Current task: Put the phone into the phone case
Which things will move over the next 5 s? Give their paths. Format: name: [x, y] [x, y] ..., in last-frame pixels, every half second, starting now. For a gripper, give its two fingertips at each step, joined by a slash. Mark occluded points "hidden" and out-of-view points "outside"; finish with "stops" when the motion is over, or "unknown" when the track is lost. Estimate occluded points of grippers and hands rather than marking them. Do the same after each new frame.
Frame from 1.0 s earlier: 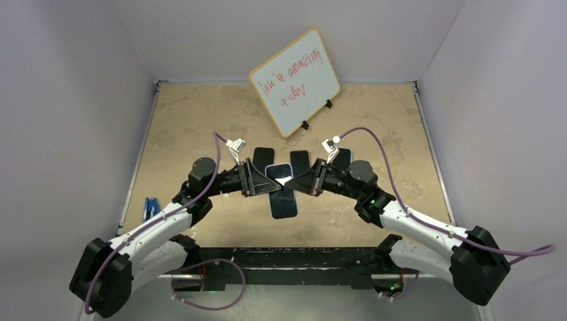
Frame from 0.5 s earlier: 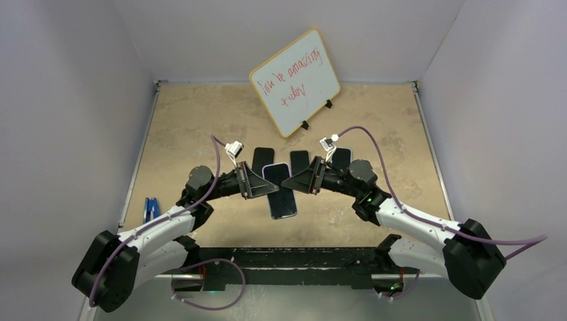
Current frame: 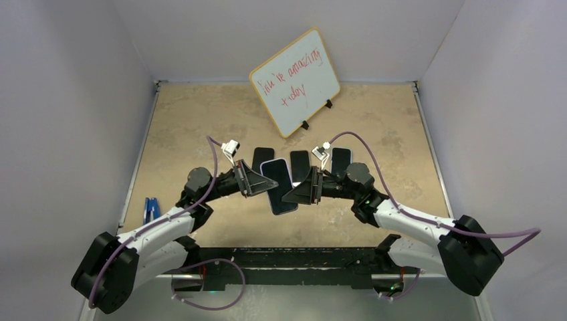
black phone: [279, 186] [280, 183] [281, 179] [280, 175] [283, 183] [283, 203] [284, 215] [289, 215] stops
lilac phone case: [279, 186] [280, 183] [281, 179] [280, 175] [283, 183] [284, 203] [284, 215] stops
robot's left gripper: [277, 183]/[277, 183] [276, 184]/[277, 183] [273, 191]/[274, 189] [274, 194]/[274, 193] [270, 194]/[275, 192] [250, 176]/[267, 176] [244, 179]/[263, 179] [241, 175]/[260, 176] [234, 156]/[255, 158] [215, 143]/[239, 147] [210, 139]/[233, 142]
robot's right gripper: [282, 198]/[284, 197] [283, 202]/[283, 202] [283, 191]/[283, 191] [281, 189]/[281, 189] [283, 192]/[284, 192] [284, 222]/[285, 222] [285, 226]/[291, 226] [284, 211]/[303, 212] [292, 182]/[313, 180] [317, 155]/[342, 156] [320, 154]/[345, 155]

